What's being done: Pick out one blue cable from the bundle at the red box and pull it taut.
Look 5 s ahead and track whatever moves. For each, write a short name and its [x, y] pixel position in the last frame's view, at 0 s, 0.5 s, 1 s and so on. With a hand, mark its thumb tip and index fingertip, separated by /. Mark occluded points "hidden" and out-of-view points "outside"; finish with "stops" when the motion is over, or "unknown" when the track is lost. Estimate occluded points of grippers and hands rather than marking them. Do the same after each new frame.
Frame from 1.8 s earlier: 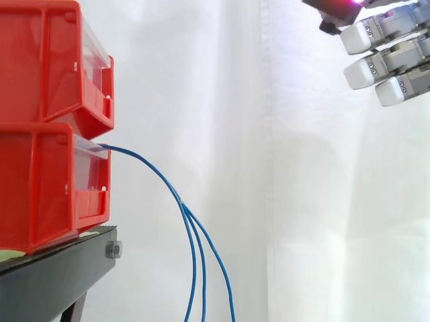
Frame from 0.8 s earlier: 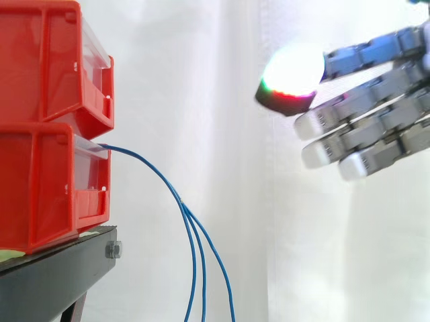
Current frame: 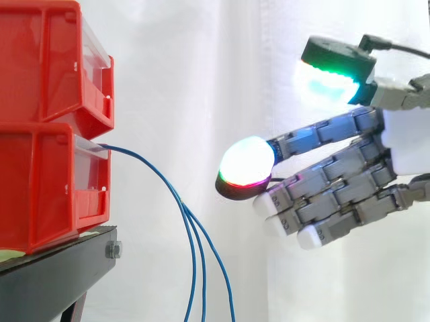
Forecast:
blue cable with white tie: [191, 213] [191, 213] [191, 213] [191, 213] [192, 213] [193, 212] [200, 210] [206, 209] [211, 207] [221, 200] [241, 181]
blue cable: [182, 211] [182, 211] [182, 211] [182, 211] [182, 210] [183, 209] [190, 207] [197, 204] [203, 202] [208, 195] [219, 179]
blue cable: [186, 211] [186, 211] [186, 211] [186, 211] [188, 210] [189, 209] [195, 207] [202, 205] [207, 203] [214, 195] [228, 176]
five-fingered robot hand: [316, 91]/[239, 163] [293, 115]/[221, 177] [260, 168]/[195, 221] [230, 200]/[167, 247] [217, 196]/[161, 233] [205, 193]/[155, 219] [205, 189]/[161, 214] [205, 185]/[167, 209] [205, 183]/[173, 205] [205, 171]/[175, 192] [210, 147]/[181, 166]

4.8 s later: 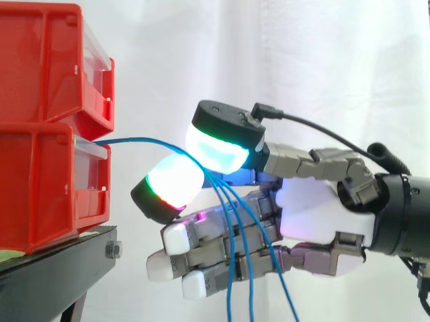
blue cable with white tie: [231, 190] [255, 168] [260, 168] [256, 170] [256, 168] [252, 168] [247, 171] [246, 173] [237, 179] [229, 185] [229, 187]
blue cable: [214, 186] [225, 168] [225, 168] [227, 172] [224, 173] [193, 190] [179, 199] [177, 200] stops
blue cable: [220, 185] [239, 162] [243, 162] [239, 164] [240, 163] [237, 163] [232, 164] [233, 168] [227, 175] [222, 182] [218, 187]
five-fingered robot hand: [204, 155]/[176, 176] [220, 135]/[188, 152] [225, 137]/[190, 152] [217, 117]/[193, 157] [218, 131]/[194, 156] [222, 117]/[191, 157] [216, 109]/[188, 159] [214, 134]/[191, 163] [216, 129]/[192, 175] [215, 149]/[194, 187] [220, 169]/[198, 193]

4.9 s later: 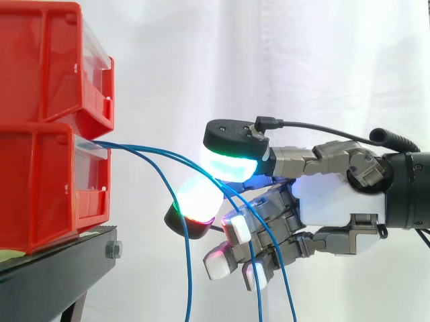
blue cable with white tie: [228, 188] [233, 184] [235, 182] [236, 182] [236, 183] [231, 187] [229, 189] [230, 190] [231, 190] [234, 189] [245, 188]
blue cable: [218, 187] [217, 191] [193, 201] [183, 205] stops
five-fingered robot hand: [219, 166]/[198, 194] [223, 179]/[197, 189] [222, 151]/[199, 186] [218, 142]/[199, 185] [216, 149]/[199, 187] [215, 153]/[197, 191] [215, 154]/[196, 193] [215, 160]/[196, 193] [215, 165]/[196, 191] [215, 164]/[196, 188] [214, 161]/[197, 184]

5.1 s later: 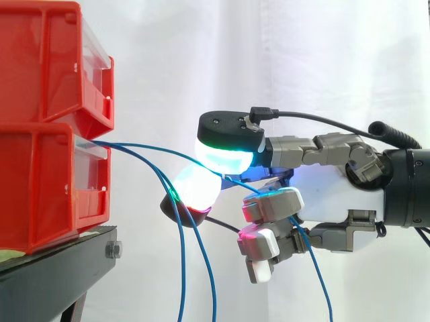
blue cable with white tie: [247, 187] [253, 182] [263, 175] [261, 191] [257, 204] [275, 189] [277, 183] [279, 178] stops
blue cable: [173, 203] [173, 203] [166, 201] [166, 201] [160, 200] [134, 196] [151, 195] [165, 195] stops
blue cable: [183, 205] [183, 205] [173, 205] [176, 205] [171, 204] [191, 183] [194, 182] stops
five-fingered robot hand: [214, 160]/[197, 184] [214, 156]/[198, 179] [222, 146]/[204, 168] [234, 168]/[215, 187] [242, 186]/[222, 208] [312, 191]/[299, 217] [326, 188]/[310, 213] [337, 185]/[318, 210] stops

